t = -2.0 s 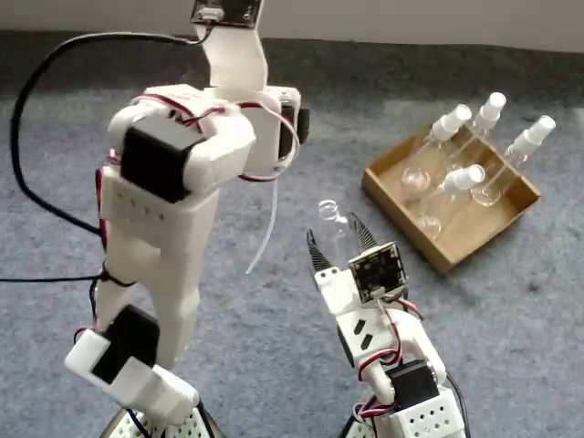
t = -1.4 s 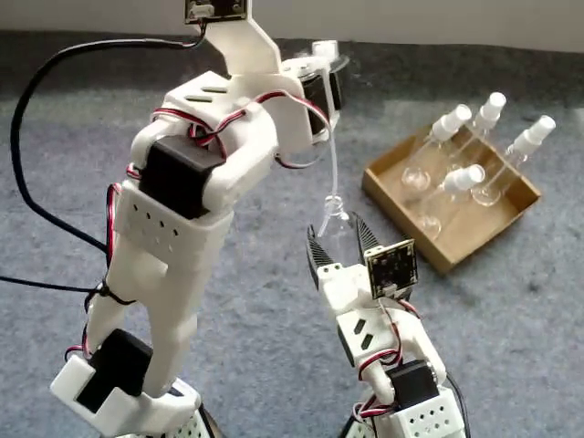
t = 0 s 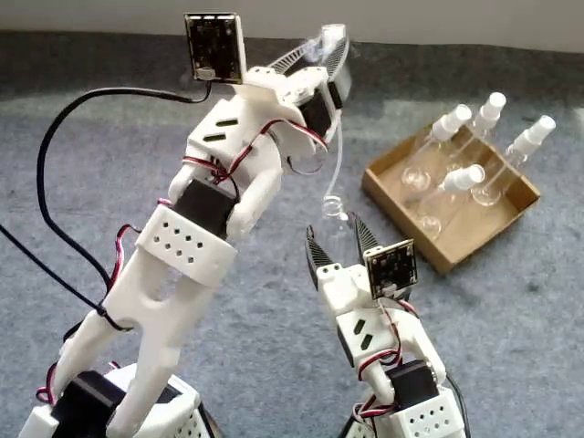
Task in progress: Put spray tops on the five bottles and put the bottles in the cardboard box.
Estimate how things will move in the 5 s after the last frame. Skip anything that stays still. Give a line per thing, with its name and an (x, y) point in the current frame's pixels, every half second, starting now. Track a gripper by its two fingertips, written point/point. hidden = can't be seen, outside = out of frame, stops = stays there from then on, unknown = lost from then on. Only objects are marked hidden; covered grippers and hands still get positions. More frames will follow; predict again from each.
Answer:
white spray top with tube: (335, 71) (336, 69) (321, 76) (317, 74) (316, 69) (319, 71) (333, 88) (326, 79) (326, 106) (333, 166) (328, 188)
left gripper: (319, 38)/(348, 37) (320, 36)/(349, 36) (302, 46)/(330, 45) (296, 45)/(324, 43) (293, 41)/(323, 39) (296, 43)/(326, 41) (314, 59)/(341, 59) (305, 52)/(333, 50) (308, 81)/(334, 80) (318, 150)/(344, 151) (310, 174)/(335, 177)

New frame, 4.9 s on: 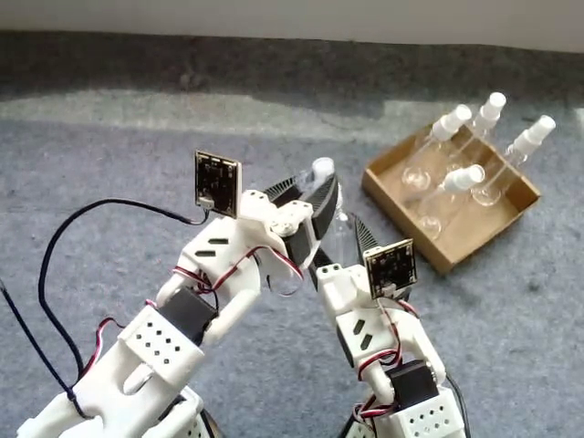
white spray top with tube: (328, 186) (328, 197) (325, 191) (324, 185) (323, 179) (327, 174) (342, 174) (339, 168) (320, 169) (301, 175) (293, 181)
clear plastic bottle: (339, 240) (339, 241) (339, 242) (338, 240) (338, 236) (339, 233) (349, 234) (346, 229) (330, 230) (312, 234) (305, 238)
left gripper: (310, 172)/(336, 173) (310, 185)/(334, 190) (314, 188)/(329, 192) (310, 199)/(322, 203) (302, 214)/(312, 218) (292, 229)/(302, 234) (228, 235)/(239, 236) (270, 268)/(279, 272) (305, 289)/(312, 297) (307, 281)/(315, 289) (304, 277)/(313, 284)
right gripper: (309, 225)/(352, 213) (309, 228)/(351, 214) (309, 229)/(350, 212) (308, 227)/(350, 208) (308, 221)/(351, 203) (308, 214)/(352, 200) (320, 217)/(369, 206) (315, 211)/(365, 201) (298, 213)/(345, 197) (278, 218)/(323, 195) (270, 223)/(313, 196)

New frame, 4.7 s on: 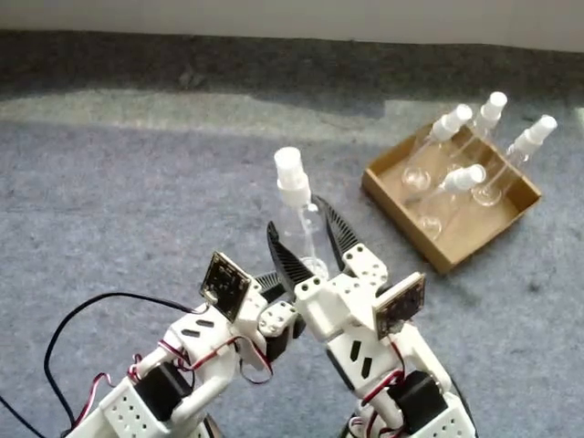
white spray top with tube: (293, 179) (293, 182) (293, 184) (298, 193) (312, 210) (326, 227) (353, 221) (425, 205) (506, 189) (550, 177) (546, 186)
clear plastic bottle: (305, 237) (304, 238) (304, 239) (302, 238) (298, 233) (294, 227) (323, 219) (408, 200) (487, 193) (520, 203) (515, 214)
left gripper: (299, 270)/(308, 276) (307, 282)/(315, 289) (315, 295)/(322, 302) (318, 294)/(325, 301) (313, 274)/(322, 279) (308, 254)/(319, 256) (305, 254)/(315, 258) (293, 253)/(302, 257) (275, 244)/(285, 247) (266, 238)/(276, 240) (266, 238)/(276, 240)
right gripper: (270, 222)/(314, 195) (270, 223)/(313, 197) (269, 225)/(313, 198) (270, 225)/(313, 199) (273, 223)/(314, 198) (276, 221)/(315, 197) (306, 210)/(346, 193) (386, 185)/(434, 179) (469, 170)/(522, 173) (512, 173)/(558, 183) (510, 183)/(552, 193)

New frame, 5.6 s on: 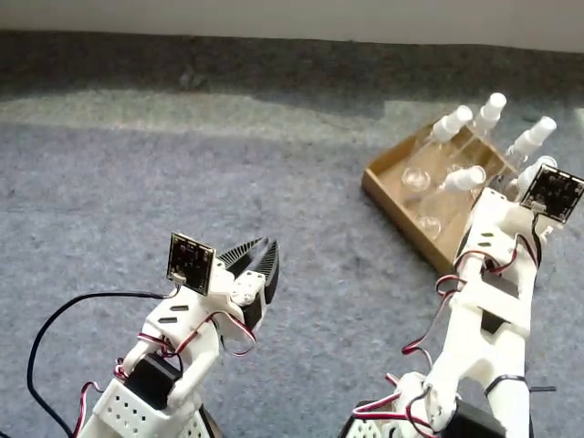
white spray top with tube: (533, 178) (521, 176) (510, 174) stops
clear plastic bottle: (505, 209) (496, 209) (488, 208) stops
left gripper: (266, 238)/(276, 240) (266, 238)/(276, 240) (266, 238)/(276, 240) (266, 238)/(276, 240) (266, 238)/(276, 240) (266, 238)/(276, 240) (266, 238)/(276, 240) (266, 238)/(276, 240) (266, 238)/(276, 240) (243, 232)/(253, 233) (196, 232)/(207, 233)
right gripper: (496, 176)/(538, 186) (485, 177)/(526, 186) (473, 178)/(513, 185) (471, 179)/(512, 185) (472, 180)/(521, 187) (472, 180)/(528, 189) (473, 177)/(531, 183) (481, 161)/(543, 166) (497, 131)/(557, 137) (507, 97)/(555, 103) (510, 70)/(538, 73)

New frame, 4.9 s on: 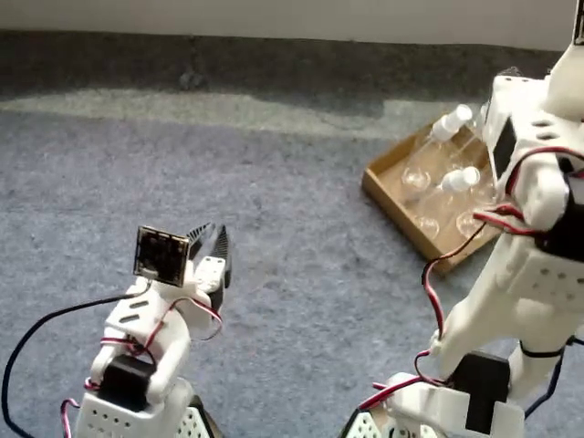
left gripper: (213, 224)/(224, 224) (160, 262)/(173, 262) (161, 291)/(173, 291) (159, 304)/(171, 304) stops
right gripper: (512, 69)/(547, 73) (493, 124)/(507, 125) (458, 228)/(470, 227) (425, 264)/(435, 264) (403, 267)/(411, 267) (393, 273)/(402, 272) (388, 273)/(397, 273) (384, 273)/(393, 274) (376, 277)/(386, 278) (369, 281)/(379, 282) (373, 292)/(383, 293)

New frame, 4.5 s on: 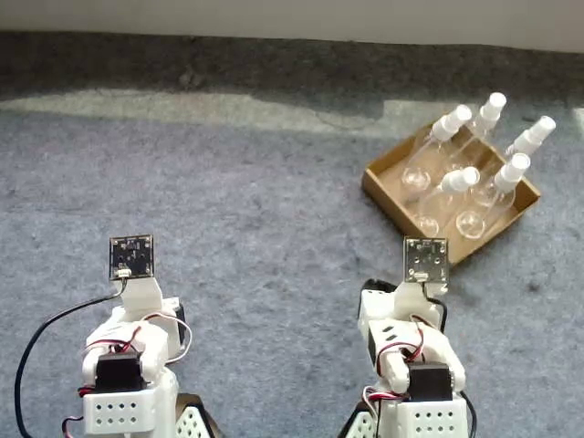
right gripper: (369, 281)/(379, 282) (373, 292)/(383, 293) (378, 303)/(388, 304) stops

